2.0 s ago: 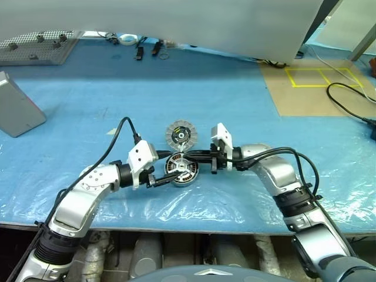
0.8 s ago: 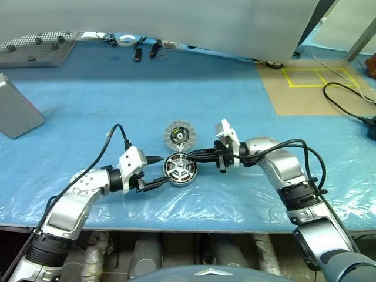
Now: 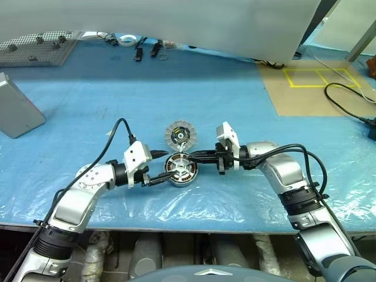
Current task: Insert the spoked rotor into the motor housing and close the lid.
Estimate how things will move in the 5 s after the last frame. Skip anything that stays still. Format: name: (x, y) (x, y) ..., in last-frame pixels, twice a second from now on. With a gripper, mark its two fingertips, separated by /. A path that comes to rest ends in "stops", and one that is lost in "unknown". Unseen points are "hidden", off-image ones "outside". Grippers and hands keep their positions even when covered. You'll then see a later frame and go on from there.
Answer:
round silver motor lid: (181, 135) (180, 135) (182, 135) (183, 134) (184, 134) (186, 134) (187, 134) (196, 138) (193, 162) stops
left gripper: (169, 153)/(176, 173) (163, 153)/(171, 172) (167, 152)/(175, 171) (158, 123)/(169, 137) (163, 112)/(172, 120) (179, 118)/(181, 120) (187, 125)/(188, 127) (206, 122)/(207, 125) (208, 156)/(208, 159) (206, 157)/(206, 160) (204, 158)/(204, 161)
right gripper: (187, 156)/(187, 158) (199, 137)/(199, 139) (205, 127)/(204, 129) (200, 149)/(199, 152) (198, 163)/(196, 165) (199, 166)/(197, 168) (202, 168)/(201, 170) (205, 169)/(204, 172) (206, 170)/(204, 172) (208, 168)/(207, 171) (211, 167)/(210, 169)

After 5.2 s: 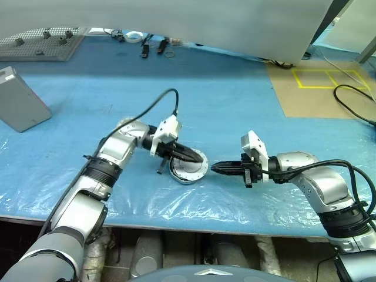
round silver motor lid: (190, 164) (189, 164) (188, 163) (187, 163) (187, 162) (183, 162) (180, 163) (180, 163) (182, 163) (183, 165) (184, 166)
left gripper: (203, 159)/(203, 161) (191, 154)/(191, 157) (176, 159)/(176, 161) (167, 172)/(167, 174) (167, 172)/(167, 173) (160, 172)/(160, 174) (154, 177)/(154, 179) (154, 179)/(154, 181) (157, 178)/(157, 180) (160, 177)/(160, 179) (163, 175)/(163, 177)
right gripper: (211, 166)/(211, 169) (202, 158)/(202, 167) (195, 152)/(194, 170) (188, 149)/(188, 174) (185, 149)/(186, 173) (182, 150)/(182, 170) (179, 150)/(179, 171) (178, 151)/(179, 172) (180, 151)/(180, 172) (182, 152)/(182, 172) (182, 154)/(184, 175)

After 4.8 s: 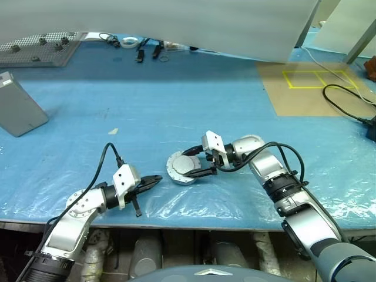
round motor housing: (183, 169) (184, 169) (184, 169) (186, 170) (187, 169) (189, 167) (186, 161) (184, 158) (184, 159) (186, 159) (186, 161)
round silver motor lid: (183, 166) (184, 166) (184, 166) (186, 166) (187, 166) (189, 165) (186, 157) (183, 154) (184, 155) (185, 155) (186, 156)
left gripper: (162, 176)/(162, 178) (164, 173)/(164, 175) (167, 173)/(167, 175) (171, 171)/(171, 173) (173, 170)/(173, 173) (176, 166)/(176, 168) (178, 164)/(178, 166) (178, 164)/(178, 166) (175, 165)/(175, 167) (172, 166)/(172, 168) (173, 168)/(173, 170)
right gripper: (182, 154)/(183, 175) (182, 153)/(184, 174) (183, 153)/(184, 173) (184, 155)/(186, 175) (184, 155)/(187, 175) (187, 152)/(189, 173) (185, 145)/(184, 164) (184, 142)/(180, 161) (184, 143)/(181, 162) (184, 143)/(183, 162) (187, 145)/(184, 163)

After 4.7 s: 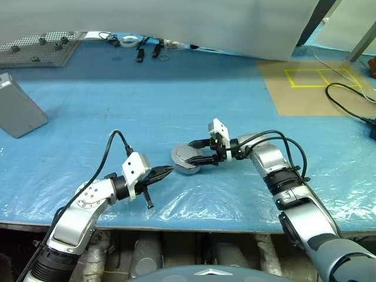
round silver motor lid: (187, 156) (186, 157) (188, 160) (189, 161) (191, 161) (192, 161) (192, 159) (191, 157) (192, 157) stops
left gripper: (173, 167)/(173, 169) (173, 169)/(173, 170) (174, 172)/(174, 174) (177, 168)/(177, 170) (179, 164)/(179, 166) (182, 163)/(182, 164) stops
right gripper: (187, 145)/(185, 162) (186, 146)/(183, 163) (188, 148)/(187, 167) (187, 149)/(188, 168) (189, 149)/(190, 168) (191, 149)/(192, 169) (190, 147)/(190, 167) (189, 145)/(189, 164) (191, 145)/(190, 165) (193, 146)/(192, 165) (193, 147)/(193, 166)

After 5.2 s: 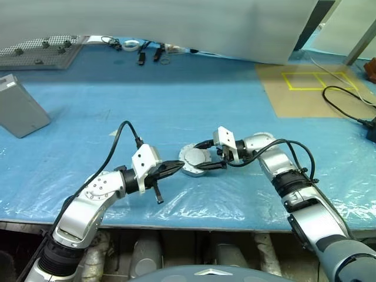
left gripper: (184, 162)/(184, 164) (184, 161)/(184, 163) (183, 159)/(183, 161) (183, 157)/(183, 159) (188, 159)/(188, 161) (190, 165)/(190, 167) (193, 165)/(193, 167) (193, 164)/(193, 167) (193, 165)/(193, 167) (193, 167)/(193, 170) (192, 169)/(192, 171)
right gripper: (193, 147)/(194, 167) (195, 147)/(194, 166) (196, 147)/(194, 167) (197, 148)/(194, 167) (198, 149)/(196, 168) (198, 149)/(196, 169) (199, 147)/(196, 170) (201, 140)/(198, 163) (207, 144)/(203, 160) (209, 156)/(204, 161) (205, 156)/(198, 160)

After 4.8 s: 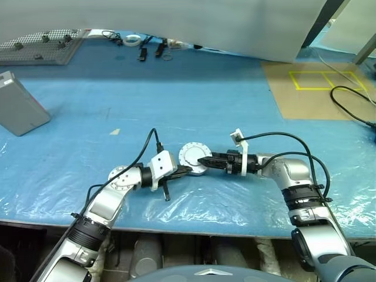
round motor housing: (196, 160) (193, 160) (192, 160) (187, 158) (184, 136) (181, 125) (179, 122) (180, 124) (181, 126) (183, 129) (185, 132)
round silver motor lid: (196, 157) (193, 159) (192, 160) (187, 156) (184, 134) (181, 123) (178, 121) (179, 122) (180, 125) (183, 128) (185, 131)
left gripper: (192, 168)/(192, 170) (191, 170)/(191, 172) (190, 171)/(190, 173) (180, 146)/(180, 149) (156, 140)/(158, 142) (153, 138)/(159, 140) (170, 129)/(170, 133) (184, 115)/(182, 121) (188, 114)/(186, 121) (190, 118)/(188, 124) (192, 121)/(190, 127)
right gripper: (204, 155)/(197, 160) (205, 157)/(200, 159) (206, 160)/(201, 157) (201, 157)/(197, 155) (199, 139)/(196, 133) (197, 130)/(194, 122) (196, 128)/(192, 120) (197, 129)/(192, 122) (197, 130)/(193, 121) stops

